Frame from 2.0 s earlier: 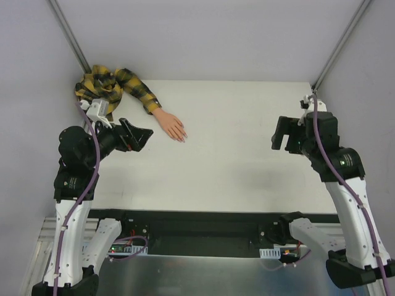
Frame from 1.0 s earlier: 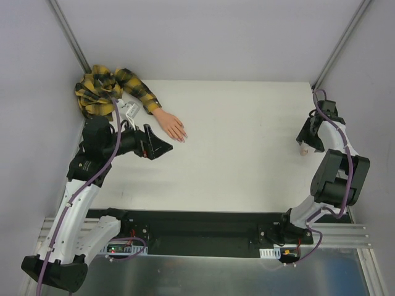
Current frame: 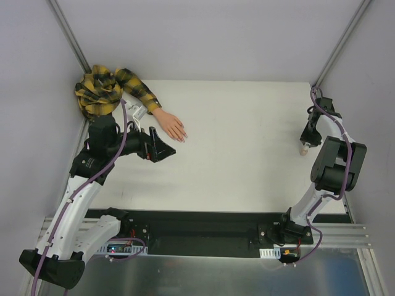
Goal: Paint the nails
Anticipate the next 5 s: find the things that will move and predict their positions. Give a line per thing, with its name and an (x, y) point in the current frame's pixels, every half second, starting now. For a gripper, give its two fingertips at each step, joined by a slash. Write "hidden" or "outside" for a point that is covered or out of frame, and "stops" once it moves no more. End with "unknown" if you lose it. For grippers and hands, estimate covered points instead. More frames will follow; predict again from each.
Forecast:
pink nail polish bottle: (304, 151) (279, 156) (231, 168) (216, 178) (212, 178) (212, 178) (212, 178) (212, 178) (212, 178) (210, 180) (205, 191)
white brush cap: (305, 146) (304, 146) hidden hidden hidden hidden hidden hidden hidden hidden (201, 186)
robot's left gripper: (162, 143)/(176, 150) (158, 141)/(174, 143) (154, 142)/(172, 141) (158, 149)/(175, 148) (164, 153)/(180, 151) (189, 172)/(208, 171) (203, 169)/(216, 167) (209, 173)/(217, 172) (209, 174)/(215, 173) (210, 174)/(212, 175) (203, 185)/(204, 188)
robot's right gripper: (306, 145)/(310, 146) (283, 143)/(284, 143) (225, 166)/(227, 165) (214, 172)/(217, 172) (207, 173)/(221, 169) (256, 157)/(279, 160) (265, 165)/(288, 167) (266, 165)/(289, 167) (265, 166)/(288, 168) (251, 169)/(272, 166) (229, 183)/(238, 169)

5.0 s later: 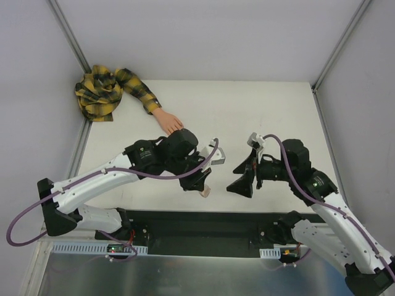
pink nail polish bottle: (205, 192) (209, 196) (213, 192) (213, 189) (215, 166) (224, 154) (222, 160) (220, 166) (219, 164) (219, 156) (221, 142)
white brush cap: (201, 186) (203, 190) (207, 186) (208, 183) hidden (220, 149) (218, 154) (217, 159) (217, 157) (217, 146) (218, 131)
robot's left gripper: (203, 187)/(204, 190) (205, 192)/(205, 195) (209, 187)/(209, 190) (210, 187)/(210, 190) (210, 155)/(212, 157) (201, 139)/(220, 149) (202, 141)/(207, 162) (216, 142)/(213, 161) (220, 145)/(218, 157) (220, 148)/(218, 155) (218, 118)/(219, 119)
robot's right gripper: (227, 188)/(233, 172) (216, 201)/(214, 182) (213, 203)/(209, 190) (210, 196)/(209, 193) (210, 163)/(213, 159) (219, 154)/(223, 150) (216, 168)/(217, 163) (216, 171)/(216, 166) (214, 168)/(214, 163) (213, 164)/(213, 159) (213, 131)/(218, 128)

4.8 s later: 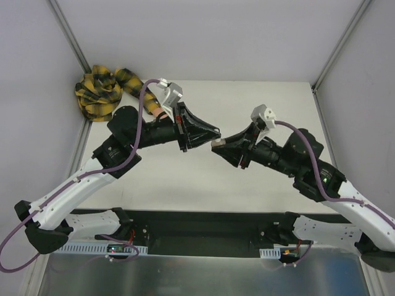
pink nail polish bottle: (218, 144) (225, 136) (227, 138) (222, 151) (222, 145) (222, 139) (223, 141) (224, 154) (223, 157) (221, 131) (230, 127)
white brush cap: (217, 133) (222, 126) (224, 130) (218, 146) hidden hidden hidden (221, 146) (219, 147) (218, 123) (225, 120)
robot's left gripper: (220, 131)/(221, 133) (212, 115)/(220, 118) (200, 124)/(210, 140) (219, 134)/(220, 147) (224, 141)/(224, 142) (218, 117)/(220, 118) (207, 121)/(220, 133) (216, 144)/(218, 156) (223, 145)/(223, 153) (224, 128)/(225, 130) (220, 115)/(225, 117)
robot's right gripper: (213, 147)/(215, 142) (216, 128)/(221, 125) (222, 140)/(226, 136) (216, 159)/(217, 153) (216, 153)/(218, 148) (217, 127)/(222, 124) (216, 142)/(220, 137) (221, 158)/(223, 153) (217, 161)/(219, 156) (218, 140)/(222, 136) (222, 125)/(227, 122)

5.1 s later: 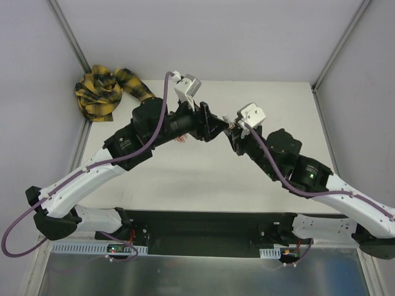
pink nail polish bottle: (231, 127) (227, 152) (224, 155) (222, 150) (220, 133) (224, 132) (223, 152) (221, 160) (220, 150) (219, 125) (223, 133)
white brush cap: (226, 120) (224, 145) (221, 146) (219, 140) (217, 124) (221, 124) (220, 144) (218, 151) (218, 140) (217, 117) (219, 124)
robot's left gripper: (218, 117)/(228, 123) (213, 134)/(216, 143) (218, 140)/(218, 148) (222, 142)/(222, 143) (219, 117)/(221, 118) (204, 119)/(218, 127) (209, 134)/(210, 152) (218, 141)/(215, 155) (221, 145)/(221, 147) (217, 116)/(218, 117) (216, 123)/(222, 127)
robot's right gripper: (225, 128)/(229, 124) (222, 156)/(225, 151) (219, 161)/(220, 157) (217, 157)/(219, 152) (219, 126)/(224, 124) (225, 126)/(230, 123) (216, 159)/(218, 154) (216, 164)/(217, 159) (216, 158)/(217, 153) (216, 126)/(220, 123) (218, 134)/(222, 131)

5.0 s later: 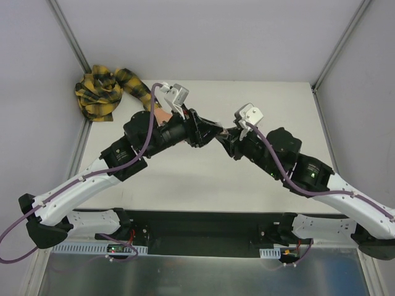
pink nail polish bottle: (223, 133) (224, 147) (222, 160) (222, 152) (229, 129) (232, 142) (230, 160) (233, 158) stops
white brush cap: (219, 125) (222, 139) (219, 152) (219, 149) hidden (228, 133) (227, 153) (228, 151) stops
robot's left gripper: (216, 123)/(222, 127) (209, 136)/(217, 149) (220, 143)/(221, 157) (225, 138)/(225, 140) (230, 116)/(232, 117) (225, 126)/(237, 139) (216, 135)/(222, 150) (220, 143)/(228, 155) (227, 144)/(233, 151) (229, 144)/(233, 150) (231, 147)/(233, 149)
robot's right gripper: (218, 134)/(222, 131) (219, 150)/(222, 145) (216, 166)/(217, 161) (217, 153)/(220, 149) (226, 131)/(230, 127) (226, 145)/(230, 140) (225, 163)/(228, 158) (228, 161)/(230, 156) stops

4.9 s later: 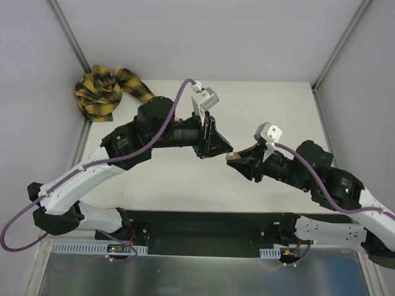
pink nail polish bottle: (233, 157) (231, 157) (231, 157) (231, 157) (231, 157) (231, 157) (231, 157) (231, 157) (231, 157) (235, 156) (248, 151)
white brush cap: (229, 150) (227, 148) (225, 146) (225, 145) (224, 144) (223, 144) (223, 143) (222, 142) (220, 140) (209, 132) (189, 120)
robot's left gripper: (232, 147)/(233, 149) (229, 145)/(231, 147) (227, 141)/(229, 143) (227, 141)/(229, 143) (227, 141)/(229, 143) (226, 140)/(228, 142) (225, 139)/(227, 142) (224, 138)/(226, 140) (223, 137)/(225, 140) (214, 130)/(216, 132) (187, 115)/(190, 116)
robot's right gripper: (228, 160)/(231, 155) (227, 159)/(230, 154) (226, 160)/(229, 155) (226, 160)/(229, 155) (226, 160)/(229, 156) (226, 160)/(229, 156) (226, 161)/(229, 156) (226, 161)/(229, 156) (226, 161)/(229, 156) (227, 160)/(229, 155) (244, 153)/(248, 149)

